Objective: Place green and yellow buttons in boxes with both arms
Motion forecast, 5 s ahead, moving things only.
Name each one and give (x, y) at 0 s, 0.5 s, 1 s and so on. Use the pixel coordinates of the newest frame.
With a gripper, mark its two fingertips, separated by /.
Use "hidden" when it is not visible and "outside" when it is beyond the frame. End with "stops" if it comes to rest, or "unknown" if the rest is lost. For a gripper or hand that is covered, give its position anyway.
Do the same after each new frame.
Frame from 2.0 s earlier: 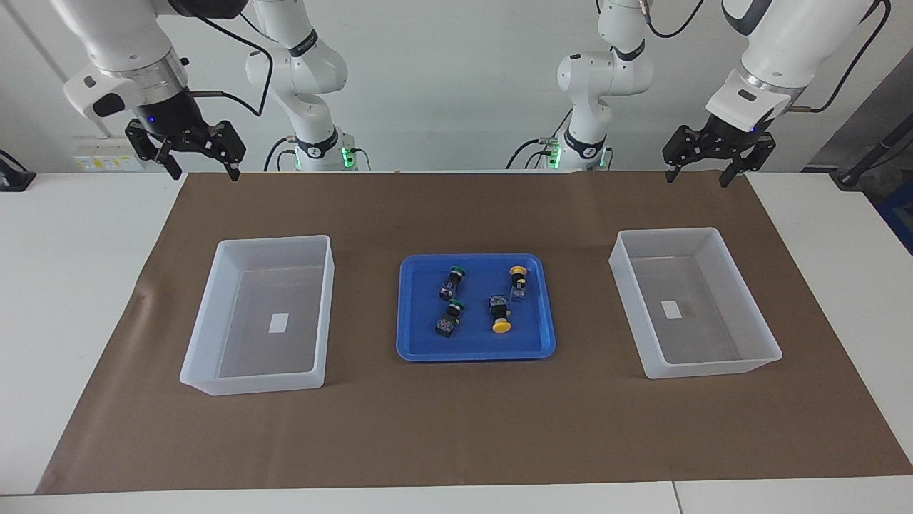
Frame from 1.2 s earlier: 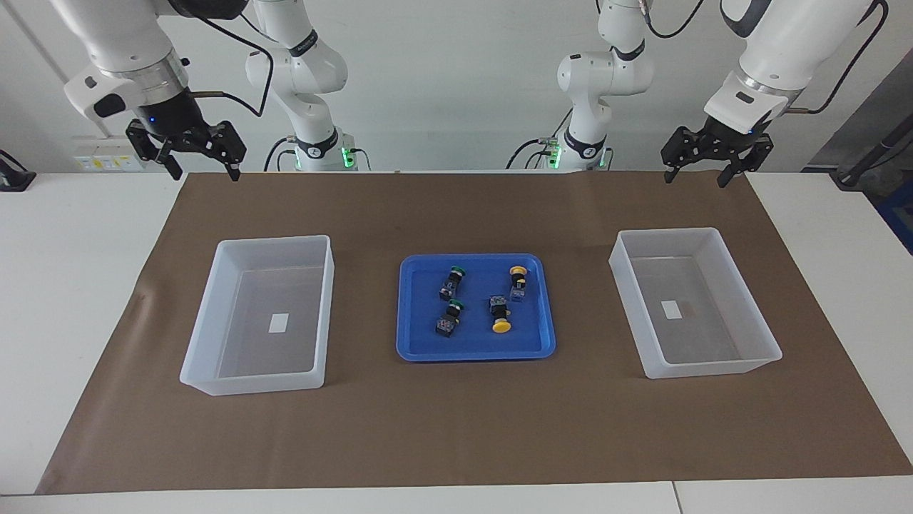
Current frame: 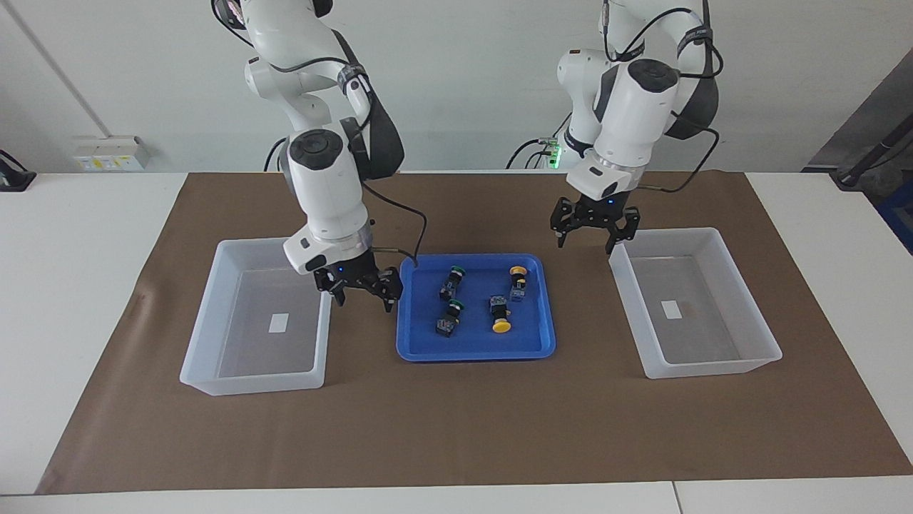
green button: (449, 318) (449, 318) (449, 318) (447, 318) (417, 313) (322, 311) (245, 328) (248, 339) (255, 345) stops
yellow button: (518, 283) (518, 283) (518, 283) (518, 283) (520, 284) (567, 292) (654, 302) (692, 303) (688, 315) (678, 333) (680, 343)
robot's left gripper: (562, 246)/(606, 252) (525, 267)/(565, 273) (507, 273)/(545, 280) (498, 283)/(534, 289) (506, 289)/(519, 291) (547, 292)/(561, 292) (640, 303)/(655, 303) (681, 304)/(696, 305) (677, 318)/(691, 318) (669, 338)/(683, 338) (670, 341)/(698, 341)
robot's right gripper: (344, 304)/(388, 309) (414, 315)/(454, 319) (424, 317)/(463, 322) (432, 319)/(458, 322) (430, 319)/(449, 321) (306, 302)/(328, 304) (239, 325)/(261, 325) (242, 340)/(262, 337) (233, 339)/(278, 334) (319, 309)/(363, 312) (407, 291)/(447, 295)

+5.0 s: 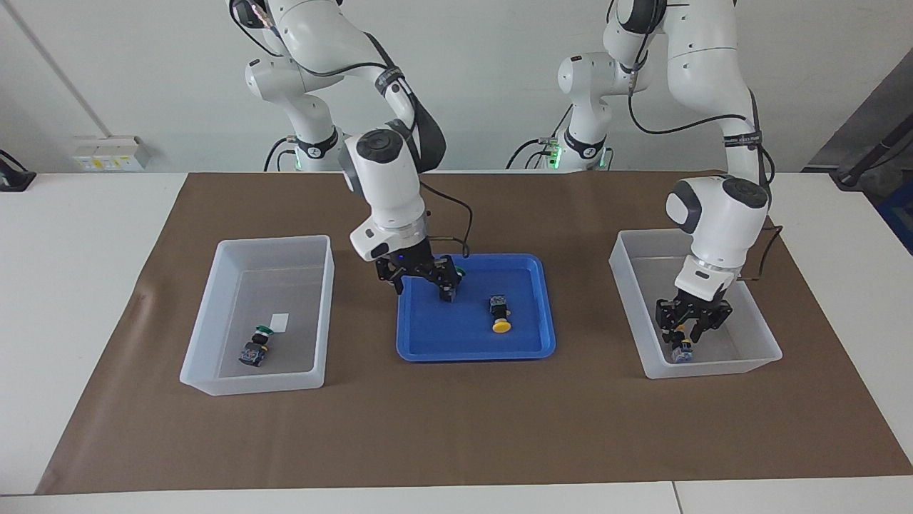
green button: (452, 283) (452, 283) (453, 285) (408, 285) (305, 288) (273, 303) (287, 309) (298, 313) stops
yellow button: (499, 314) (499, 314) (499, 314) (499, 314) (499, 314) (499, 314) (499, 313) (554, 311) (645, 309) (696, 313) (709, 323)
robot's left gripper: (670, 341)/(694, 341) (677, 321)/(722, 322) (621, 312)/(666, 316) (550, 313)/(592, 318) (491, 319)/(530, 325) (479, 314)/(515, 319) (483, 316)/(501, 318) (541, 313)/(561, 313) (634, 310)/(655, 310) (687, 314)/(709, 314) (696, 326)/(717, 325)
robot's right gripper: (400, 292)/(441, 296) (432, 285)/(470, 288) (442, 291)/(462, 293) (424, 293)/(438, 295) (292, 292)/(308, 292) (269, 310)/(284, 309) (274, 313)/(296, 312) (250, 307)/(294, 305) (226, 270)/(274, 268) (177, 217)/(228, 219) (163, 183)/(217, 186)

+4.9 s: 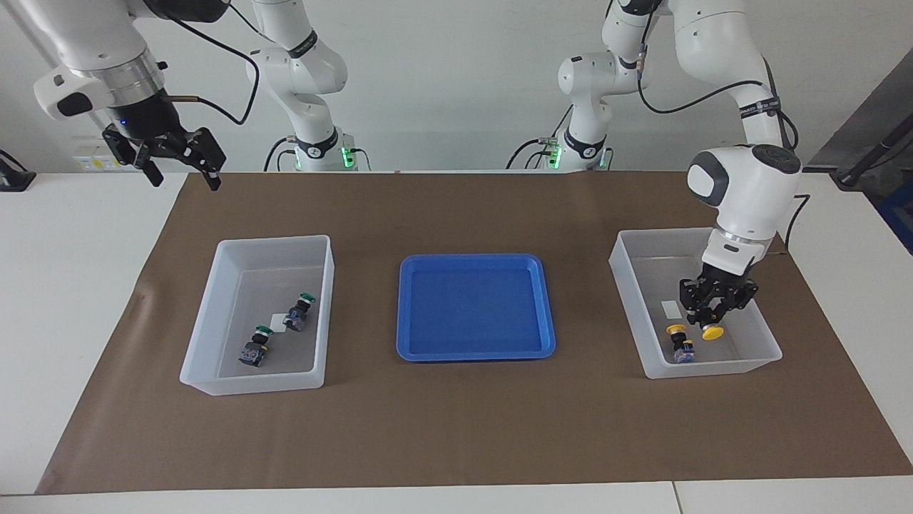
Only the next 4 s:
yellow button: (708, 320) (712, 334) (699, 344) stops
robot's left gripper: (695, 323)/(716, 322) (699, 337)/(720, 336) (695, 343)/(720, 342) (697, 339)/(740, 338) (669, 296)/(714, 298) (657, 241)/(705, 244) (679, 216)/(730, 219) (673, 196)/(723, 199) (671, 190)/(720, 193)

